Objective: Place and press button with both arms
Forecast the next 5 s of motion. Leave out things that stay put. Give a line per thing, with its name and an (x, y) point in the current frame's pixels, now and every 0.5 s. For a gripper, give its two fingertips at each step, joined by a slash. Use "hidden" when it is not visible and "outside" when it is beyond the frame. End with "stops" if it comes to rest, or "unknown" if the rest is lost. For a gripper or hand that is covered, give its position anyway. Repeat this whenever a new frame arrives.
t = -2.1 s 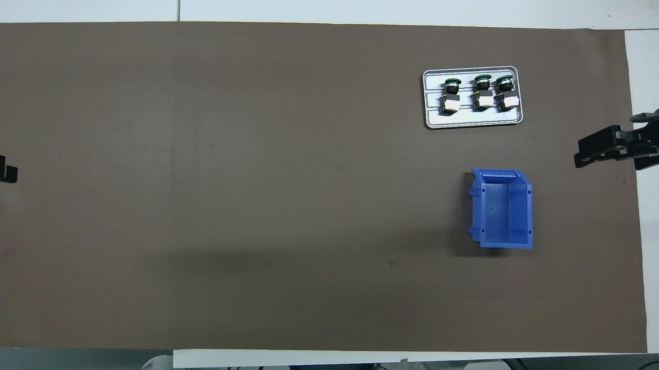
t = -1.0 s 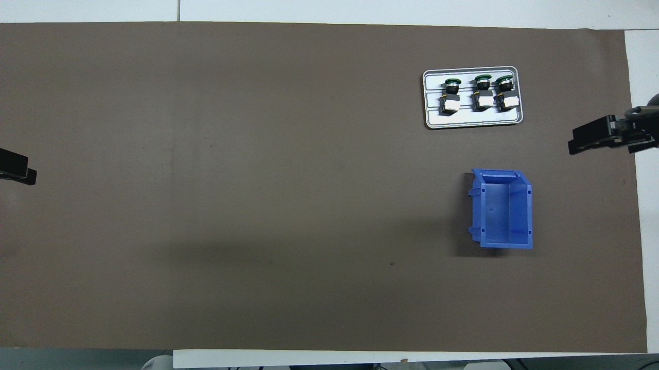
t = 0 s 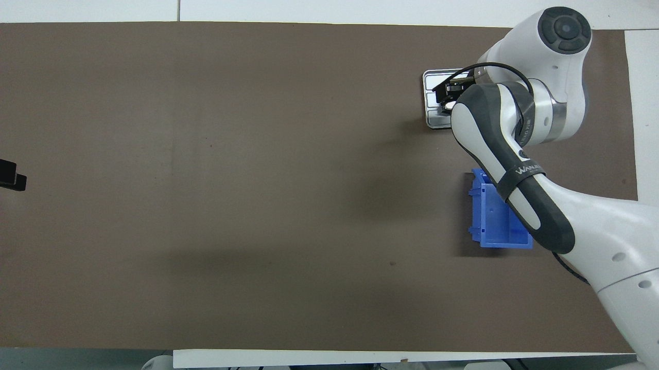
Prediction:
green-capped push button: (450, 97) (450, 97) (452, 93) (454, 89) hidden hidden hidden hidden hidden (287, 194) (287, 194)
robot's left gripper: (17, 184)/outside (21, 183)/outside (21, 184)/outside (21, 184)/outside (22, 185)/outside (22, 186)/outside (22, 186)/outside (24, 186)/outside (25, 190)/outside (33, 186)/outside (110, 182)/(54, 207)
robot's right gripper: (472, 100)/(439, 102) (463, 102)/(433, 105) (456, 108)/(440, 110) (460, 106)/(443, 107) (387, 150)/(369, 144) (310, 191)/(300, 176) (277, 200)/(273, 184) (275, 203)/(271, 187) (280, 207)/(271, 180) (336, 168)/(321, 126) (463, 140)/(427, 100)

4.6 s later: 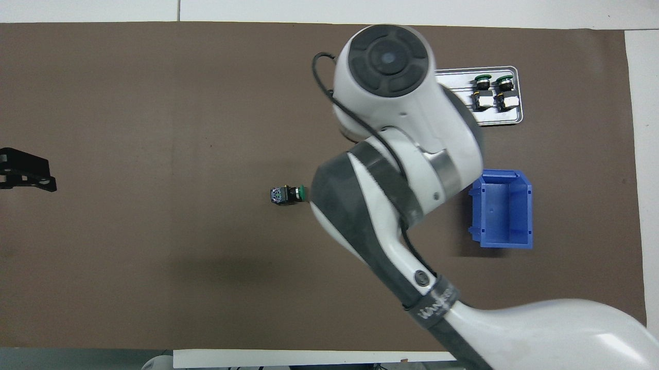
green-capped push button: (287, 194) (287, 194) (287, 194) (287, 194) (287, 194) hidden hidden hidden hidden hidden (268, 164)
robot's left gripper: (52, 185)/outside (132, 181)/(80, 210) (208, 183)/(172, 216) (255, 179)/(234, 216) (276, 177)/(266, 214) (284, 178)/(282, 213) (292, 182)/(292, 215) (294, 189)/(295, 203) (294, 186)/(294, 198) (277, 163)/(278, 176) (269, 158)/(270, 172)
robot's right gripper: (374, 152)/(354, 108) (504, 144)/(459, 110) (588, 149)/(528, 139) (638, 166)/(578, 162) (644, 166)/(583, 162) (641, 167)/(581, 164) (645, 167)/(586, 163) stops

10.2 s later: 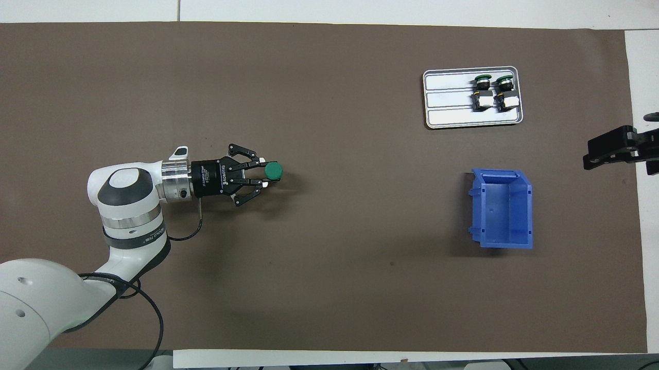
robot's left gripper: (274, 163)/(276, 176) (277, 163)/(279, 176) (280, 165)/(282, 178) (280, 166)/(281, 179) (279, 166)/(281, 179) (279, 166)/(281, 179) (278, 165)/(280, 179) (270, 155)/(276, 191) (260, 151)/(267, 187) (254, 155)/(256, 193) (236, 153)/(229, 192)

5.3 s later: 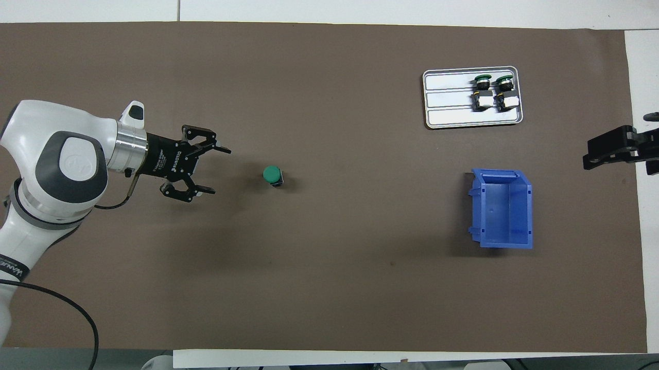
robot's left gripper: (226, 151)/(212, 188) (218, 144)/(193, 175) (221, 146)/(185, 169) (239, 158)/(197, 168) (252, 172)/(236, 175) (266, 172)/(266, 172) (268, 169)/(268, 169) (269, 170)/(269, 170) (271, 169)/(271, 169) (271, 166)/(269, 167) (258, 149)/(241, 154)

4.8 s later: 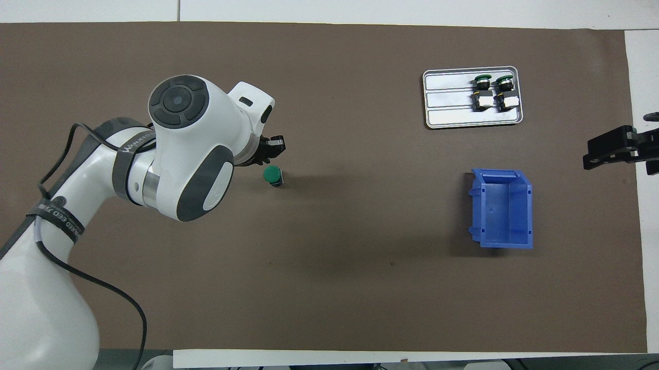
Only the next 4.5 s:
green-capped push button: (273, 176) (273, 176) (273, 176) (273, 176) hidden hidden hidden hidden hidden (406, 144)
robot's left gripper: (266, 158)/(260, 160) (244, 138)/(209, 152) (164, 144)/(120, 155) (97, 158)/(46, 166) (62, 161)/(5, 170) stops
robot's right gripper: (646, 168)/(587, 163) (646, 168)/(587, 163) (621, 167)/(566, 166) (448, 155)/(395, 162) (304, 173)/(259, 175) (287, 168)/(247, 174) (288, 175)/(257, 180) (279, 177)/(266, 179) (319, 155)/(304, 157) (461, 167)/(446, 169)

